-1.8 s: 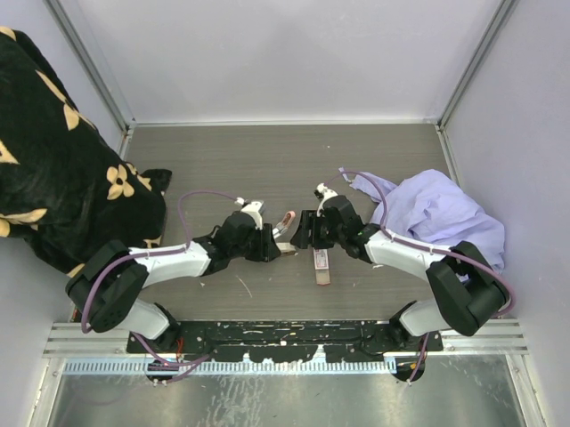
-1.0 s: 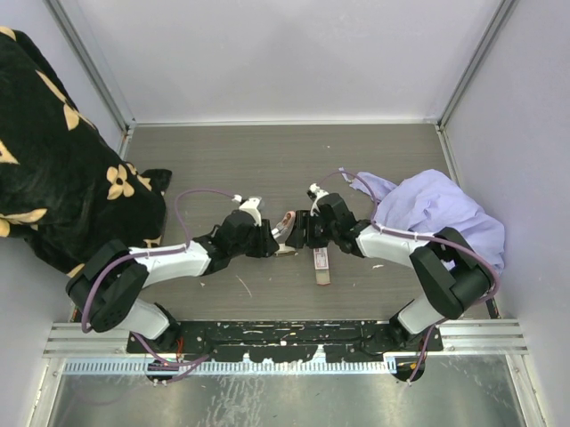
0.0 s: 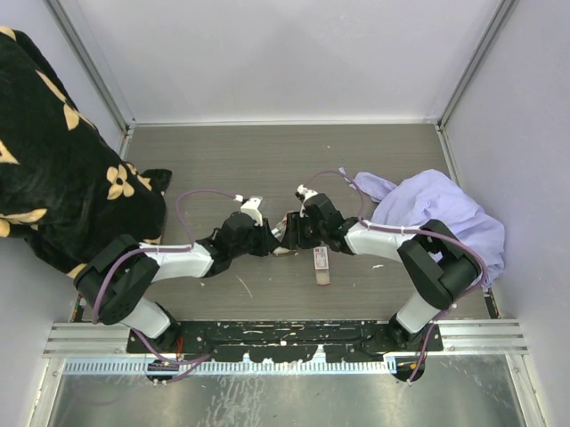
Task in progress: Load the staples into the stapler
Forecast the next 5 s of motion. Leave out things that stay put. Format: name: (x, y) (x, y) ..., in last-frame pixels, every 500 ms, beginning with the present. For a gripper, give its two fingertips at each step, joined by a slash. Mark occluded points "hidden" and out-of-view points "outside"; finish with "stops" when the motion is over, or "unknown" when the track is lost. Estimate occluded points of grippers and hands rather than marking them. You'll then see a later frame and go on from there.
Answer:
robot's left gripper: (276, 243)/(279, 244) (269, 250)/(272, 250) (247, 245)/(260, 247) (250, 244)/(266, 245) (241, 239)/(259, 237) (249, 239)/(263, 238) (245, 232)/(254, 232) (239, 228)/(249, 227) stops
robot's right gripper: (282, 245)/(295, 243) (281, 245)/(294, 243) (286, 239)/(303, 236) (283, 244)/(302, 240) (275, 249)/(291, 244) (277, 244)/(294, 238) (269, 227)/(282, 219) (271, 232)/(281, 224) (271, 232)/(280, 225) stops

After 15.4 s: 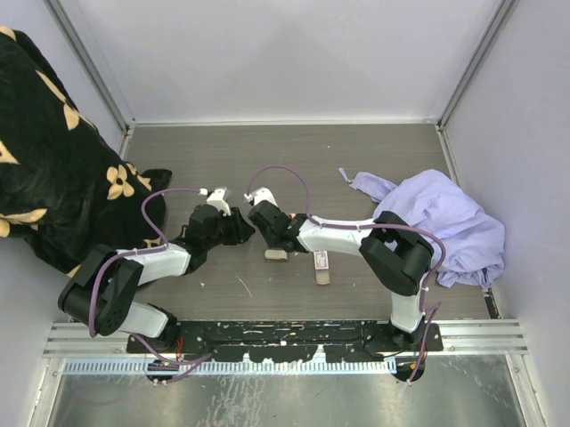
small beige block: (276, 255) (276, 255) (276, 255) (272, 255) (256, 258) (240, 261) stops
robot's left gripper: (245, 229)/(254, 229) (255, 232)/(264, 234) (250, 229)/(260, 230) (239, 225)/(251, 225) (233, 223)/(246, 223) (229, 223)/(244, 224) (230, 224)/(246, 226) (233, 234)/(245, 235) (229, 242)/(242, 242) stops
robot's right gripper: (272, 234)/(277, 232) (271, 232)/(283, 226) (274, 255)/(295, 249) (267, 257)/(287, 253) (241, 264)/(258, 257) (248, 259)/(266, 246) (269, 246)/(281, 235) (271, 242)/(283, 233) (271, 239)/(280, 232) stops

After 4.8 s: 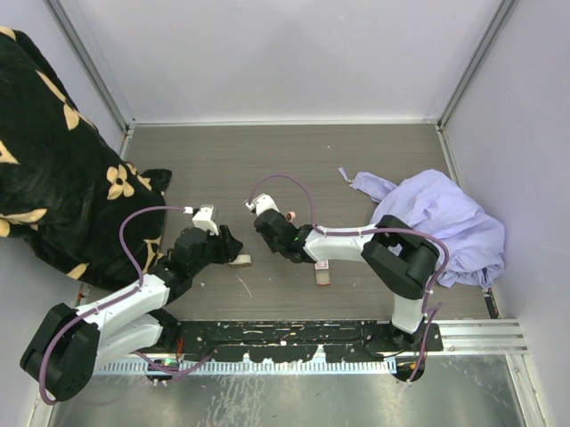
robot's left gripper: (229, 242)/(241, 243) (229, 242)/(241, 243) (229, 242)/(241, 242) (229, 242)/(242, 243) (250, 234)/(262, 237) (256, 233)/(267, 236) (257, 233)/(268, 236) (257, 233)/(268, 236) (262, 233)/(272, 235) (269, 230)/(277, 232) (272, 233)/(278, 234)
robot's right gripper: (273, 236)/(279, 232) (273, 235)/(278, 231) (274, 233)/(279, 230) (272, 236)/(284, 229) (281, 229)/(295, 224) (280, 231)/(293, 227) (276, 229)/(289, 225) (279, 230)/(291, 227) (280, 226)/(290, 224) (282, 229)/(291, 226) (283, 234)/(292, 231)

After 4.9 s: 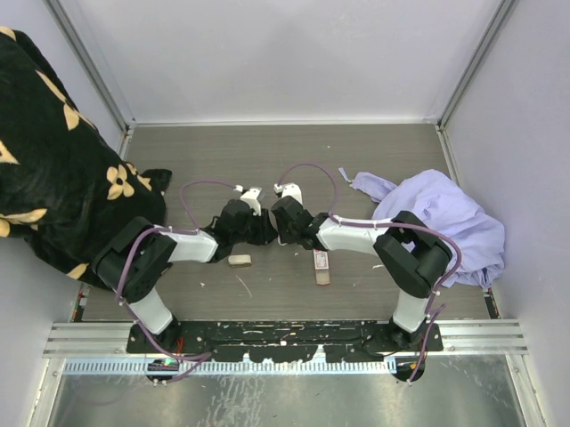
robot's left gripper: (272, 232)/(278, 233) (275, 232)/(281, 233) (276, 231)/(281, 232) (275, 231)/(281, 232) (275, 231)/(281, 232) (274, 229)/(280, 231) (272, 229)/(279, 230) (269, 229)/(276, 231) (258, 213)/(270, 215) (250, 226)/(263, 226) (247, 228)/(260, 228)
robot's right gripper: (283, 233)/(292, 231) (285, 233)/(293, 230) (289, 229)/(300, 227) (288, 232)/(299, 230) (298, 237)/(309, 235) (294, 232)/(302, 230) (294, 235)/(300, 234) (297, 234)/(297, 234) (302, 229)/(302, 229) (291, 236)/(296, 235) (297, 232)/(301, 231)

